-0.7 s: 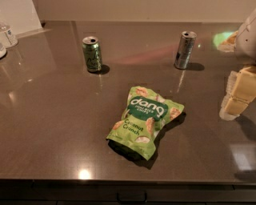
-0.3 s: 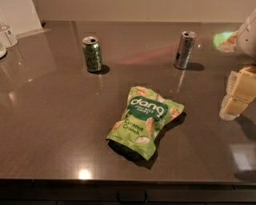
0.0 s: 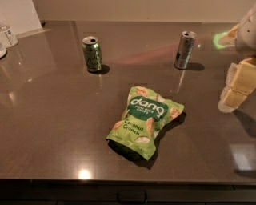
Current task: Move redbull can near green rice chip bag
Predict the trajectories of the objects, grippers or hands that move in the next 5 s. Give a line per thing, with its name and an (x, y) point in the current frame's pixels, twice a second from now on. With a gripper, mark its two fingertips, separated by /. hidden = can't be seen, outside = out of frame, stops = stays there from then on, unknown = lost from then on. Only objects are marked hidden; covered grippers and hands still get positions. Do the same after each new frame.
robot gripper: (224, 109)/(219, 42) (210, 87)/(215, 28) (194, 72)/(209, 20) (182, 60)/(206, 18) (179, 54)/(206, 20) (178, 51)/(204, 22) (176, 49)/(202, 23) (176, 47)/(199, 26) (181, 46)/(195, 31) (185, 45)/(193, 35) (186, 47)/(192, 37)

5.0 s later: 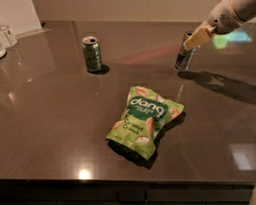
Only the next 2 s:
silver Red Bull can: (187, 51) (184, 63) (183, 73) (182, 82) (181, 87)
robot gripper: (186, 47)/(192, 37) (185, 59)/(190, 46) (184, 69)/(188, 55) (183, 77)/(187, 63) (182, 82)/(185, 67)

